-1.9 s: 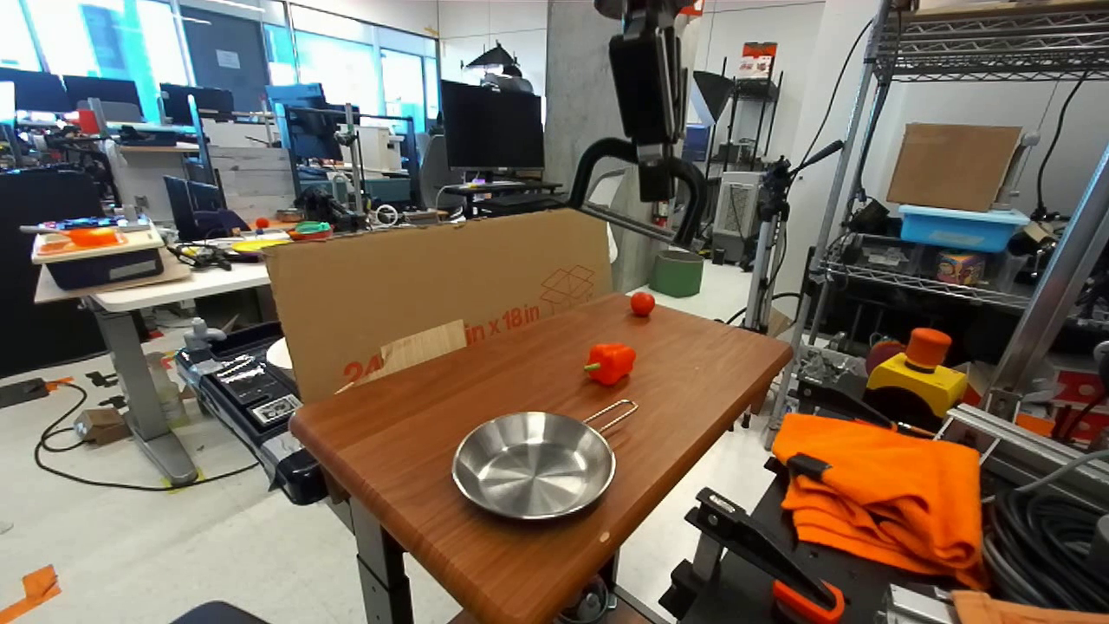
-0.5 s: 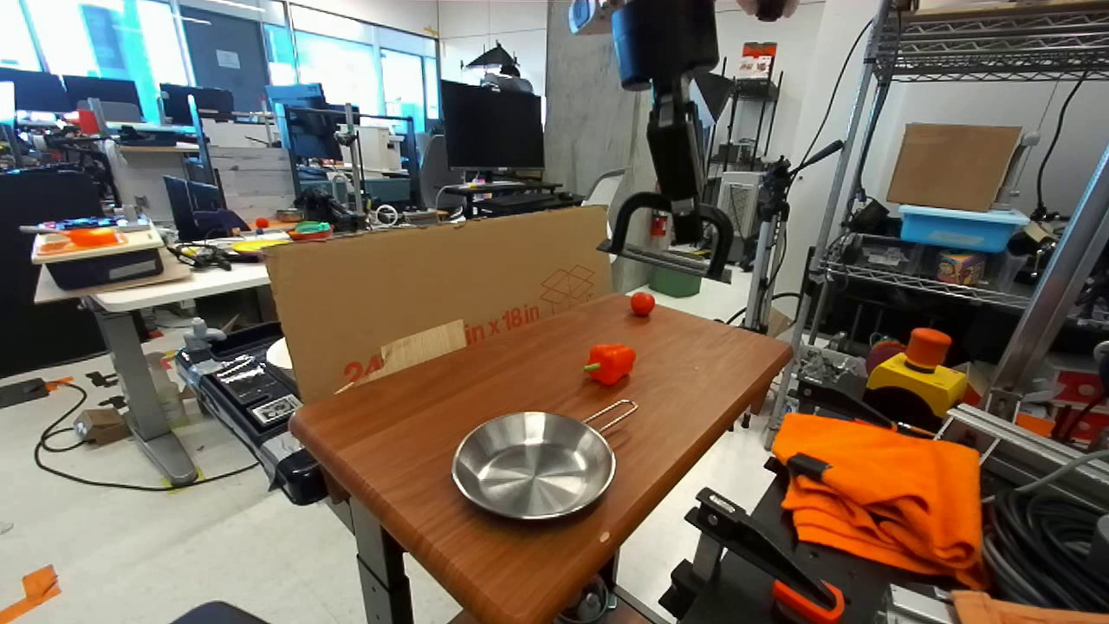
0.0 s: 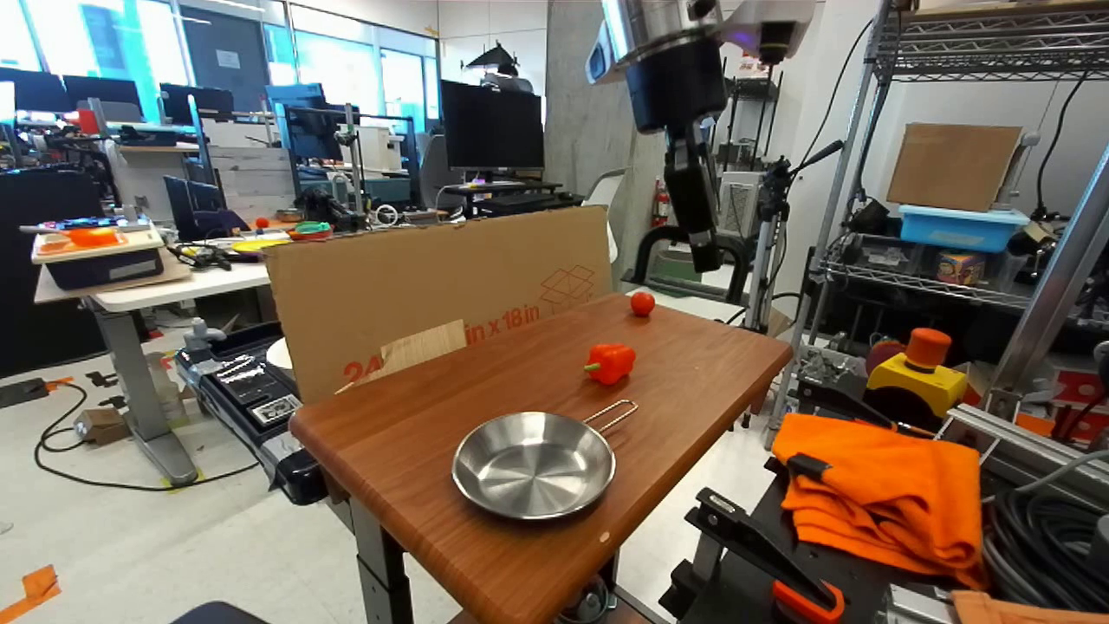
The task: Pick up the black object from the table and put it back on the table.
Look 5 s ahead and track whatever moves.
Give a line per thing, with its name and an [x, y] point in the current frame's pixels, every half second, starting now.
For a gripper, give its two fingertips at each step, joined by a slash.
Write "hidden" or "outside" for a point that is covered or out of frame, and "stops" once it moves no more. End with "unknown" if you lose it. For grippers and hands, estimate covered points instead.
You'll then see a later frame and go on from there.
black handle with flat base: [688, 270] [692, 275] [688, 277] [686, 279] [700, 279] [706, 270] [691, 259] [678, 249] [691, 248] [707, 241] [708, 235]
gripper: [710, 266]/[709, 270] [713, 274]/[712, 277] [695, 262]/[696, 265] [705, 282]/[707, 285] [712, 267]/[710, 270] [728, 276]/[724, 279] [721, 279]/[715, 281] [690, 249]/[684, 249] [706, 250]/[699, 250] [723, 243]/[717, 243] [721, 233]/[715, 234]

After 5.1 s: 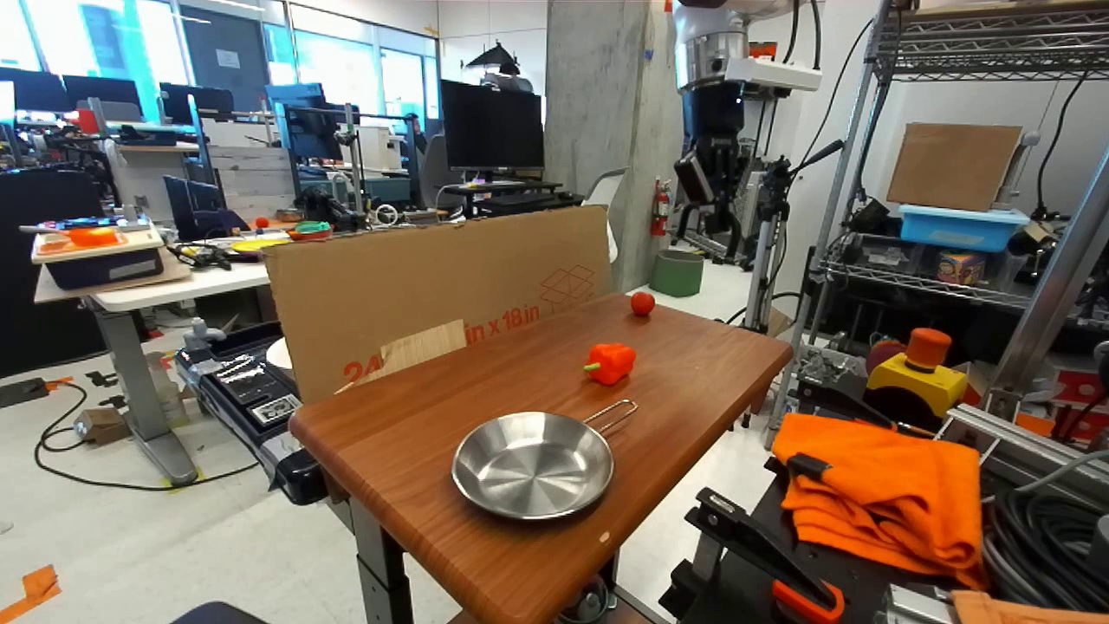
black handle with flat base: [707, 234] [704, 237] [708, 244] [704, 260] [696, 280] [690, 294] [690, 302] stops
gripper: [721, 232]/[715, 233] [717, 235]/[712, 236] [722, 243]/[717, 244] [717, 261]/[712, 263] [708, 278]/[704, 280] [702, 290]/[698, 292] stops

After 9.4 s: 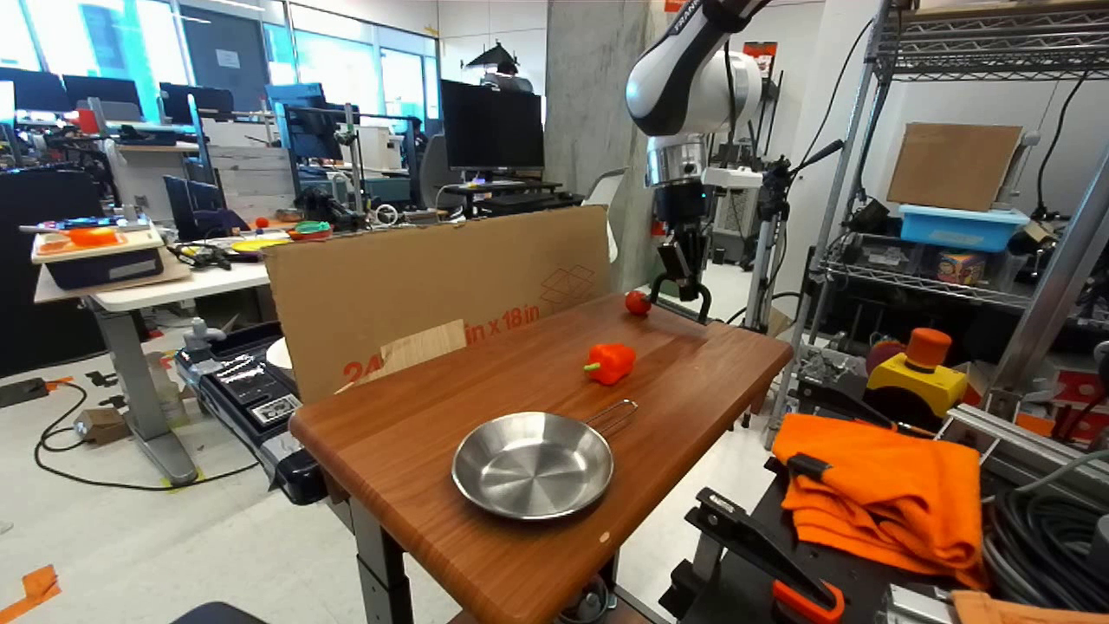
black handle with flat base: [679, 302] [677, 303] [674, 304] [672, 305] [669, 308] [671, 318] stops

